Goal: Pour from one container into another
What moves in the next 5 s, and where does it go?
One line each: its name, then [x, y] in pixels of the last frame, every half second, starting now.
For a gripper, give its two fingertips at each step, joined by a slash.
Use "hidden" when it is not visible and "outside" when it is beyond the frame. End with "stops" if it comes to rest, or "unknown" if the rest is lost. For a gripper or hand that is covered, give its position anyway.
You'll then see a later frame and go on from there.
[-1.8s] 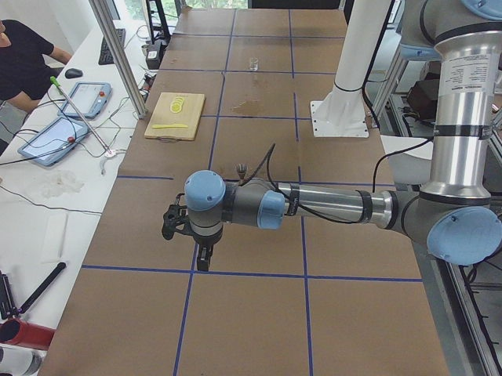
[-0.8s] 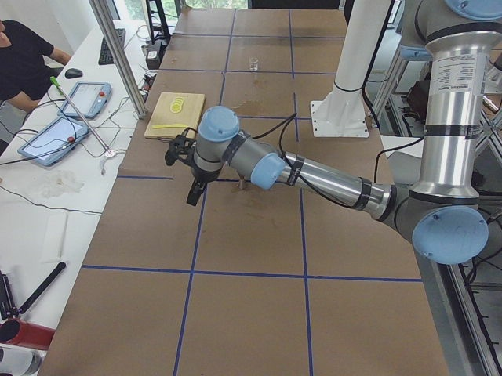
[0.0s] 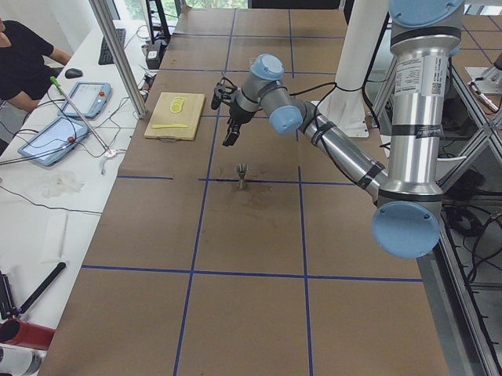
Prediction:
robot's left gripper: [230, 143]/[233, 124] [250, 155]/[249, 138] [262, 168]/[258, 151] [255, 177]/[250, 161] [249, 180]/[245, 164] [248, 184]/[244, 169] [244, 186]/[240, 171] [242, 186]/[238, 172] [238, 186]/[234, 175] [235, 186]/[232, 176] [233, 181]/[232, 178]

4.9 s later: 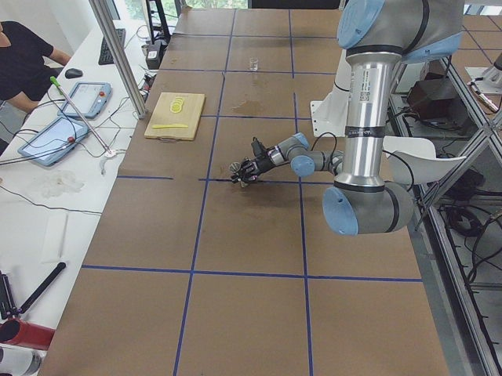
steel jigger: [239, 175] [237, 155] [235, 138] [232, 124] [231, 112] [233, 99] stops
robot's left gripper: [233, 182]/[232, 179] [231, 166]/[230, 163] [230, 143]/[230, 140] [225, 128]/[227, 125] [224, 114]/[226, 112] [226, 104]/[228, 102] [227, 101]/[229, 99] [227, 102]/[229, 99] [227, 102]/[229, 100] stops
robot's right gripper: outside outside [244, 4]/outside [243, 17]/[245, 13] [244, 25]/[247, 21] [248, 32]/[250, 26] [257, 35]/[257, 28] [258, 47]/[257, 38] [258, 57]/[256, 48] [255, 65]/[254, 55] [254, 69]/[252, 60]

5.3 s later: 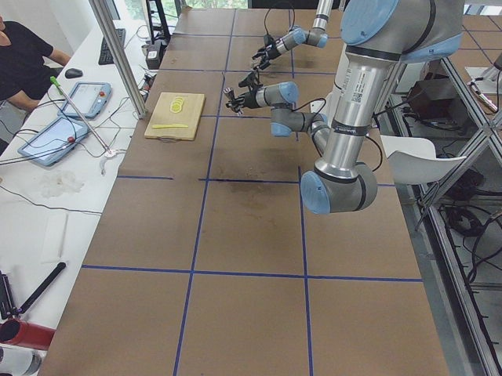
steel jigger: [235, 101] [235, 101] [235, 102] [235, 101] [235, 100] [235, 99] [238, 95] [242, 92] [246, 92] [248, 92] [248, 89]
small clear glass: [253, 64] [253, 64] [253, 64] [253, 64] [254, 62] [254, 61] [248, 59] [243, 56] [240, 54] stops
robot's left gripper: [227, 106]/[229, 103] [227, 106]/[229, 104] [227, 106]/[229, 104] [227, 107]/[229, 104] [227, 107]/[229, 105] [227, 104]/[230, 102] [231, 98]/[233, 95] [238, 94]/[240, 93] [241, 92]/[244, 91] [244, 96]/[247, 94] [245, 90]/[248, 89]
robot's right gripper: [253, 70]/[252, 60] [253, 70]/[252, 60] [253, 70]/[252, 61] [253, 70]/[252, 62] [252, 69]/[251, 63] [252, 66]/[251, 61] [249, 61]/[246, 55] [241, 60]/[237, 54] [239, 61]/[234, 55] [240, 57]/[234, 51] [239, 57]/[233, 51]

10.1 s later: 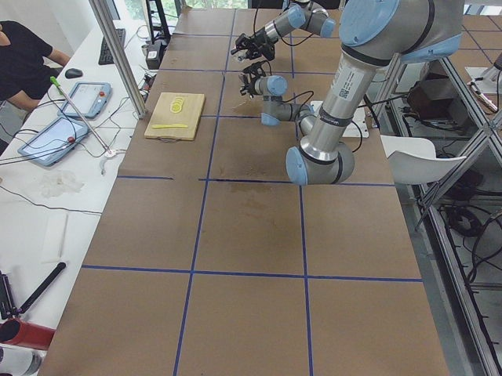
steel jigger: [247, 87] [247, 87] [246, 87] [244, 86] [240, 89] [233, 101] [225, 113] [224, 128] [229, 146] [235, 163] [239, 167]
small clear glass: [240, 56] [240, 54] [241, 51] [241, 43] [243, 37] [245, 38] [248, 38] [248, 40] [246, 42] stops
robot's left gripper: [243, 88]/[246, 87] [243, 88]/[246, 87] [242, 88]/[245, 87] [241, 88]/[244, 86] [239, 85]/[242, 84] [230, 92]/[233, 90] [217, 113]/[219, 110] [210, 138]/[211, 134] [212, 158]/[212, 154] [227, 168]/[227, 164] [235, 177]/[235, 173]
robot's right gripper: [238, 60]/[232, 54] [239, 62]/[233, 55] [239, 58]/[232, 51] [239, 48]/[233, 39] [241, 44]/[236, 35] [243, 42]/[240, 36] [244, 42]/[243, 37] [245, 38]/[245, 35] [243, 41]/[244, 37] [241, 47]/[242, 44] [240, 46]/[241, 43]

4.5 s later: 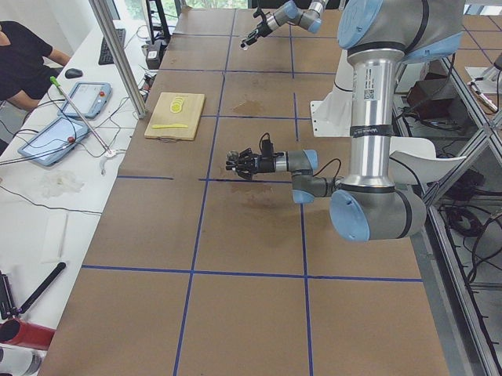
steel jigger: [235, 163] [239, 167] [243, 171] [247, 175] stops
robot's left gripper: [226, 168]/[226, 164] [235, 176]/[235, 173] [239, 179]/[239, 175] [239, 178]/[239, 175] [239, 178]/[240, 174] [240, 181]/[241, 172] [243, 182]/[246, 166] [246, 186]/[249, 170] [249, 189]/[253, 173] [256, 186]/[261, 169] [264, 180]/[271, 163]

